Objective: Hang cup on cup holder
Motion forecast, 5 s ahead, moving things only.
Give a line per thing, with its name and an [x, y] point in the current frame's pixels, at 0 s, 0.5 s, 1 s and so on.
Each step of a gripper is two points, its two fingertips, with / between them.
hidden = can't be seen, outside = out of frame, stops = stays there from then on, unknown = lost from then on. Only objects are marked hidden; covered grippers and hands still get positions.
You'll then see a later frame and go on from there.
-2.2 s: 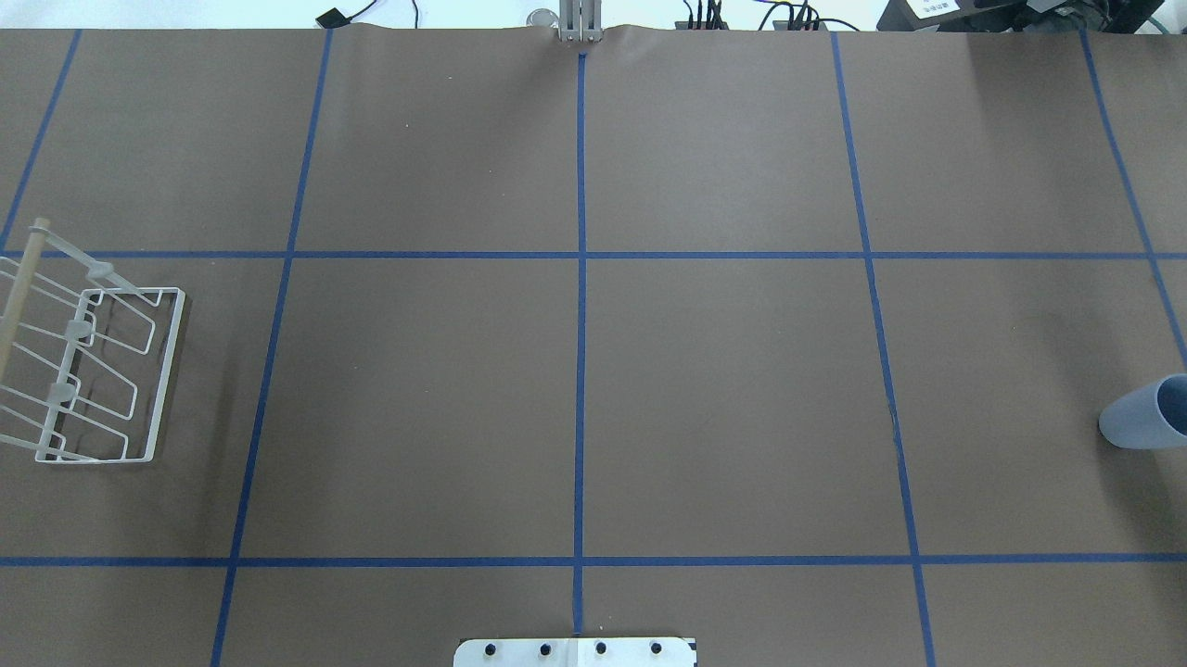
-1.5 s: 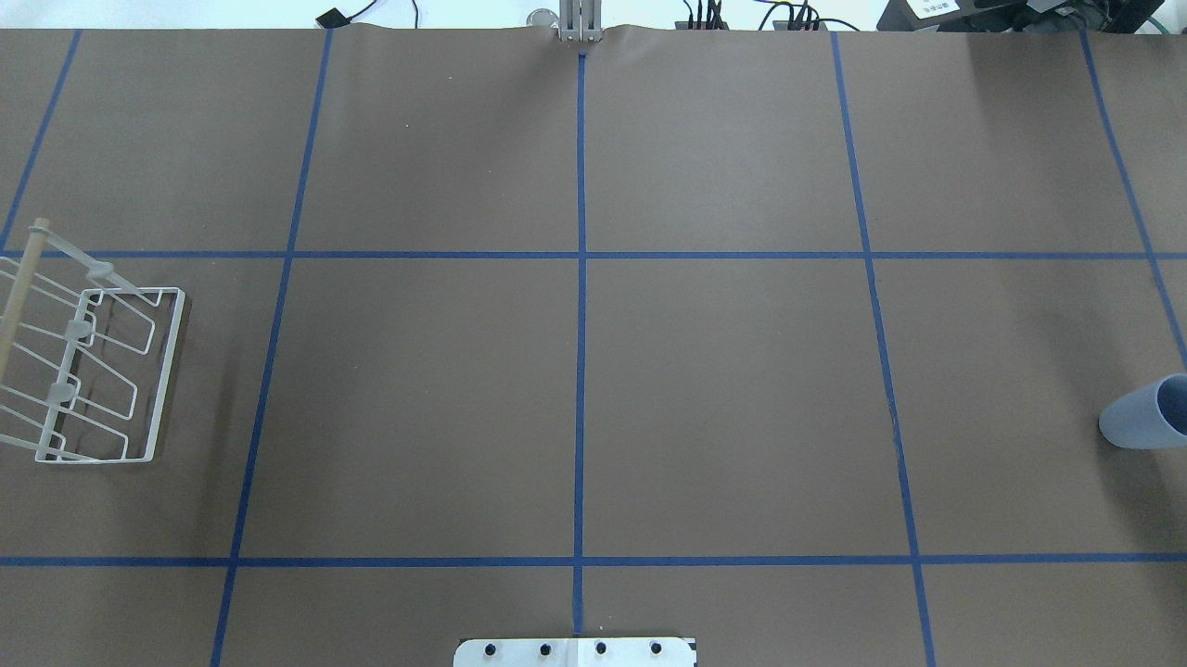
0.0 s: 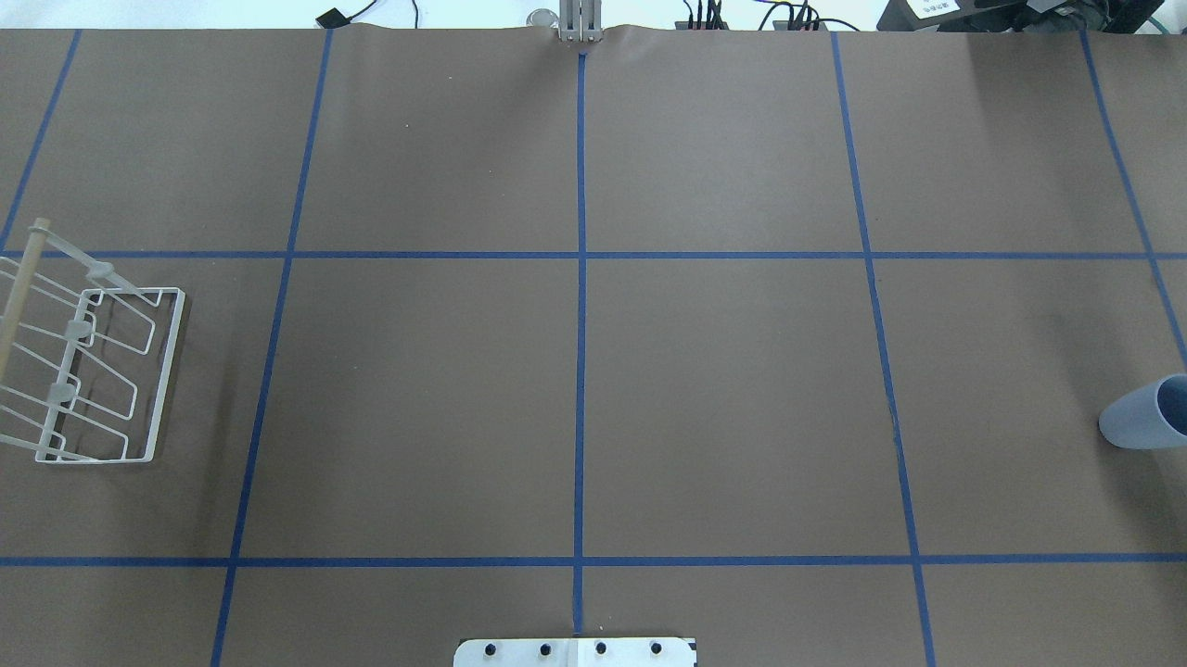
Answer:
light blue cup: [1150, 413] [1150, 413] [1150, 413] [1150, 413] [1150, 413] [1150, 413] [1150, 413] [1150, 413] [1148, 407] [1140, 382] [1083, 300]
robot's right gripper: outside outside outside outside outside outside [1176, 406]/outside [1178, 411]/outside outside outside [1121, 305]/[1124, 305]

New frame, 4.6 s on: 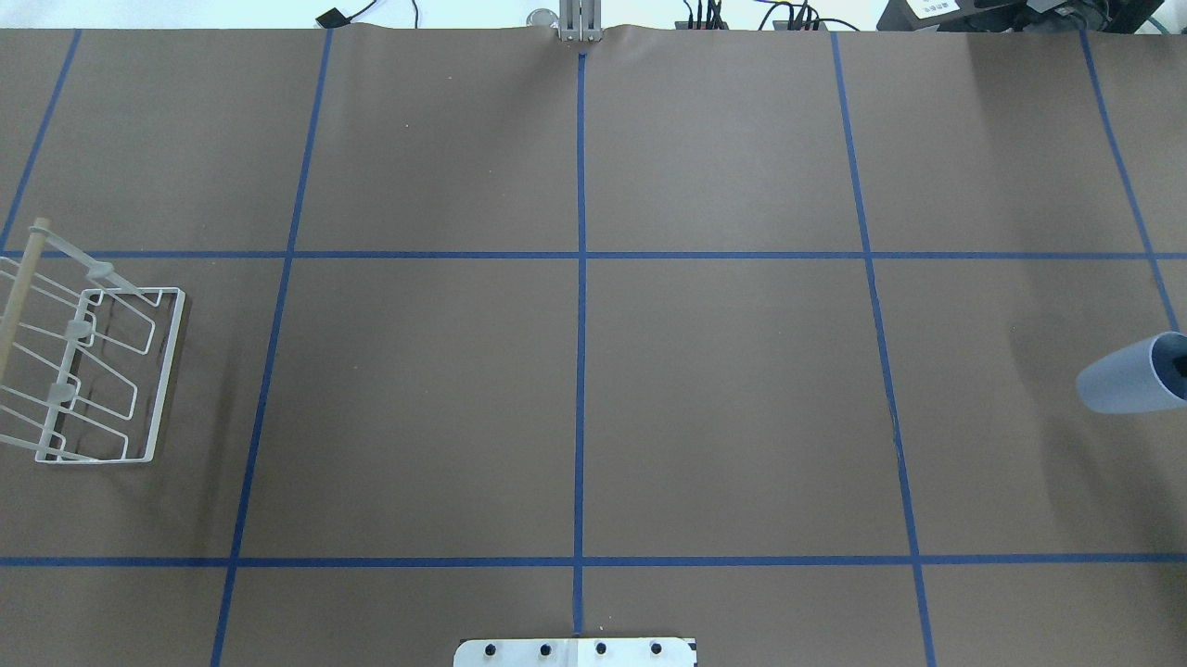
light blue cup: [1137, 374] [1062, 272] [967, 186] [850, 192] [729, 218] [684, 244] [619, 272] [606, 279] [592, 286] [579, 293] [566, 300]
robot's left gripper: outside outside [61, 191]/[128, 197] [187, 206]/[250, 197] [295, 245]/[352, 218] [375, 252]/[417, 203] [424, 263]/[442, 195] [436, 284]/[445, 213] [461, 318]/[468, 249] [471, 322]/[454, 238] [480, 340]/[456, 254]
robot's right gripper: [1177, 365]/[1180, 364] [1096, 274]/[1099, 274] [1007, 191]/[1009, 192] [856, 193]/[858, 195] [758, 242]/[760, 244] [708, 279]/[711, 281] [661, 305]/[663, 308] [650, 316]/[652, 319] [634, 307]/[636, 312] [620, 335]/[622, 339] [608, 343]/[609, 348]

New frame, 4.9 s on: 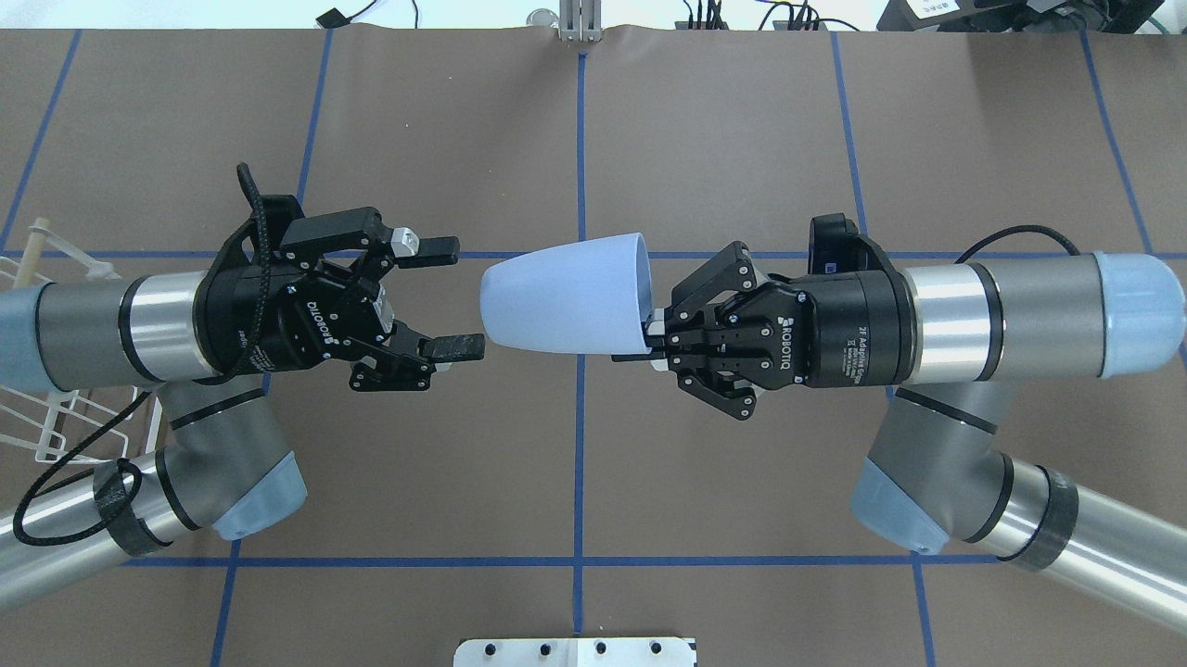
light blue cup: [568, 298] [559, 310] [551, 321] [544, 330] [540, 330] [536, 330] [497, 278] [394, 169] [273, 89] [192, 89] [111, 89]
robot's left gripper: [480, 339]/[455, 253] [487, 345]/[461, 257] [503, 352]/[476, 263] [511, 362]/[484, 274] [517, 364]/[493, 281] [520, 359]/[501, 291] [498, 332]/[477, 265] [388, 194]/[378, 133] [202, 78]/[221, 32] [51, 44]/[89, 23] [7, 59]/[54, 49]
robot's right gripper: [610, 342]/[611, 347] [602, 359]/[602, 364] [594, 371]/[594, 376] [586, 373]/[586, 378] [582, 376]/[582, 381] [582, 355]/[585, 386] [648, 290]/[651, 380] [805, 237]/[807, 297] [951, 239]/[965, 256] [1066, 238]/[1108, 227] [1135, 232]/outside

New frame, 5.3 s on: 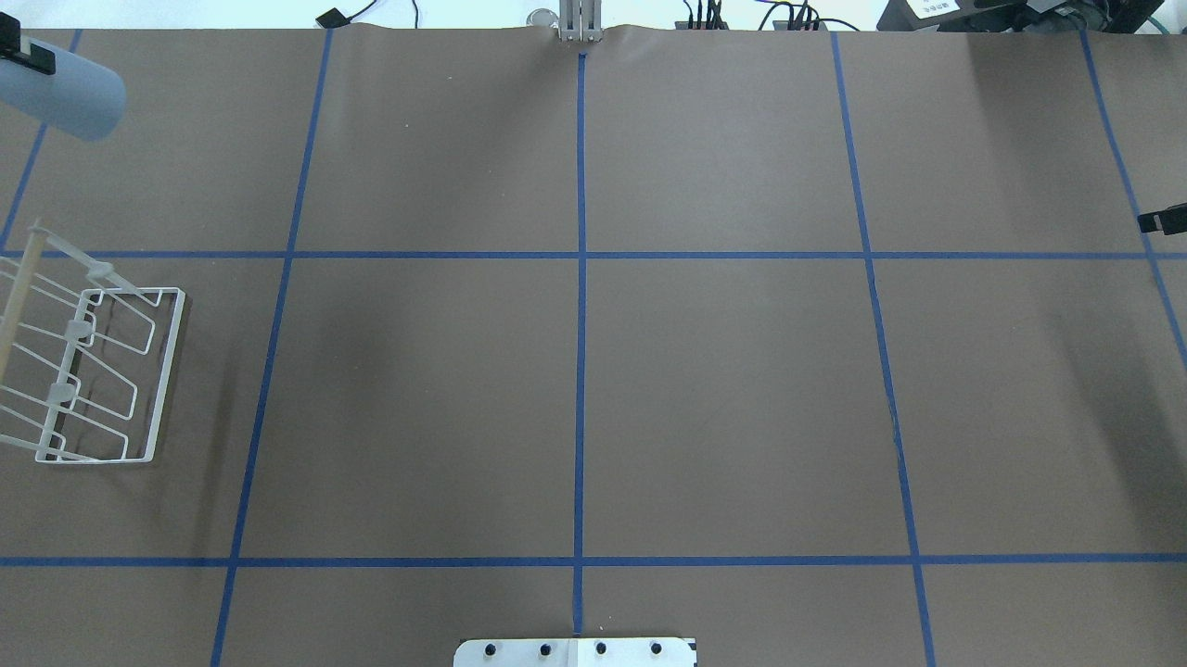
light blue cup: [59, 89] [56, 175] [64, 207] [73, 233] [83, 258] [100, 280] [104, 285] [123, 295] [135, 295] stops
robot's left gripper: [8, 99]/[60, 90] outside/[65, 157] [20, 190]/[85, 189] [35, 216]/[99, 216] [39, 238]/[102, 238] [58, 261]/[120, 262] [63, 265]/[123, 266] [64, 262]/[129, 264] [55, 241]/[134, 246] outside outside
robot's right gripper: [1146, 215]/outside [1165, 199]/outside [1169, 204]/outside [1167, 203]/outside [1165, 203]/outside [1164, 204]/outside [1164, 203]/outside [1164, 202]/outside [1164, 200]/outside [1169, 199]/outside outside

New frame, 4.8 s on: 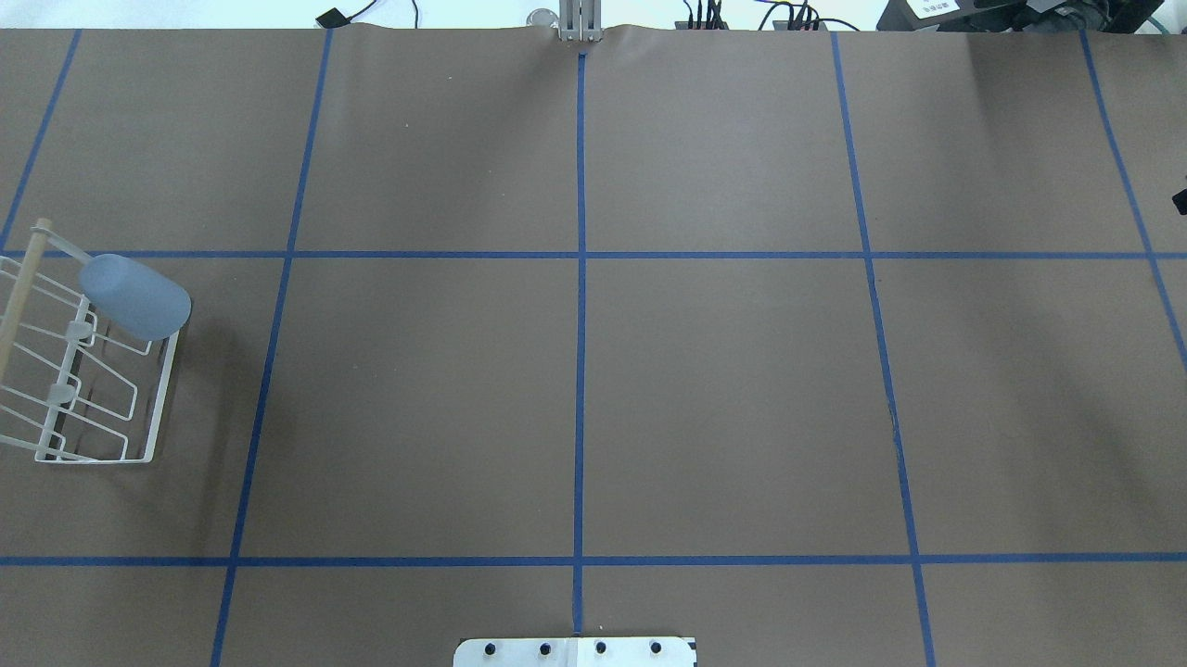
robot's right gripper: [1182, 209]/outside outside outside outside outside outside outside outside stops

